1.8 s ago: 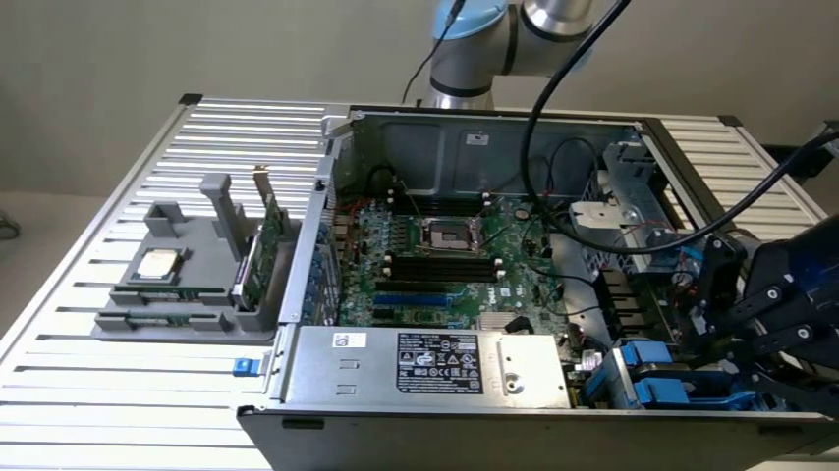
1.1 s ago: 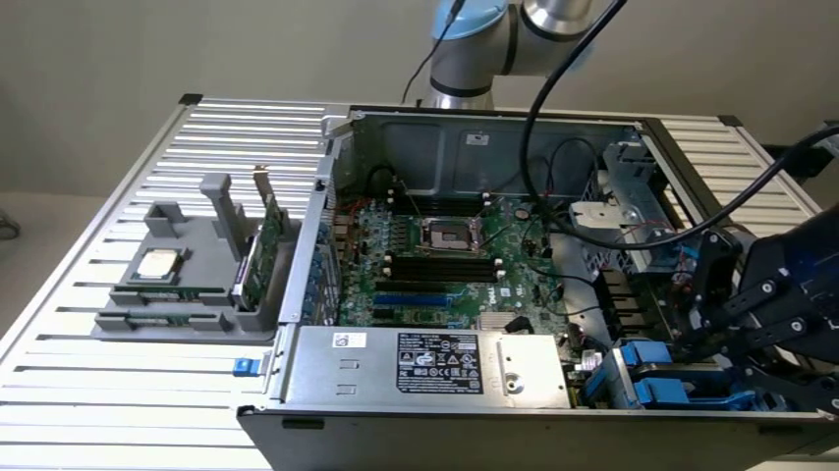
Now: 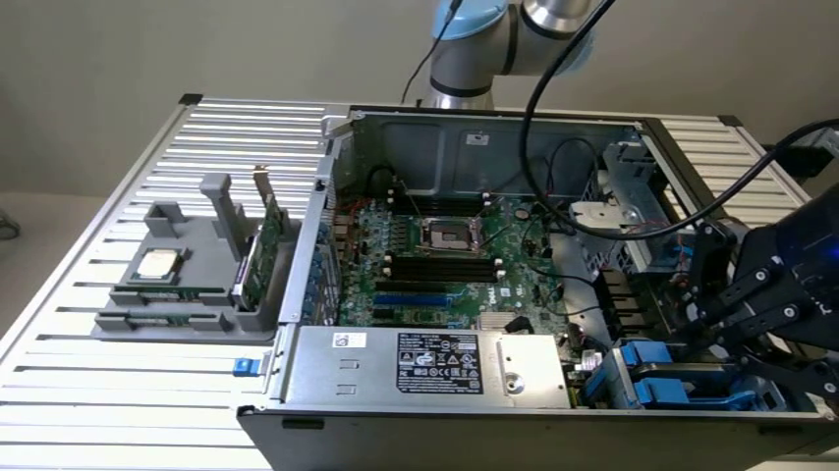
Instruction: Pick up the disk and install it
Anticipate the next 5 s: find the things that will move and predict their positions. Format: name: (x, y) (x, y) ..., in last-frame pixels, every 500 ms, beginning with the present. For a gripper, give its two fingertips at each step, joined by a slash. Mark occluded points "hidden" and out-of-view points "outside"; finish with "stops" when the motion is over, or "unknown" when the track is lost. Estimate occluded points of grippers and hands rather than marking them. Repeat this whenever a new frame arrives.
gripper: (690, 346)/(685, 338) (692, 349)/(687, 341) (691, 350)/(686, 342) (688, 350)/(683, 342) (684, 354)/(679, 346) (681, 352)/(676, 344) (683, 346)/(678, 338) (696, 341)/(691, 333) (705, 339)/(700, 332) stops

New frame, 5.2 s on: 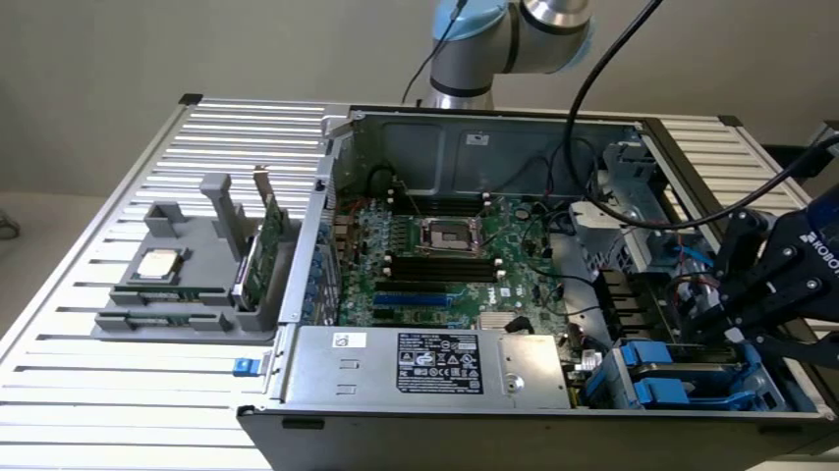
gripper: (706, 337)/(702, 329) (709, 341)/(705, 333) (714, 351)/(710, 344) (709, 354)/(705, 346) (705, 348)/(701, 340) stops

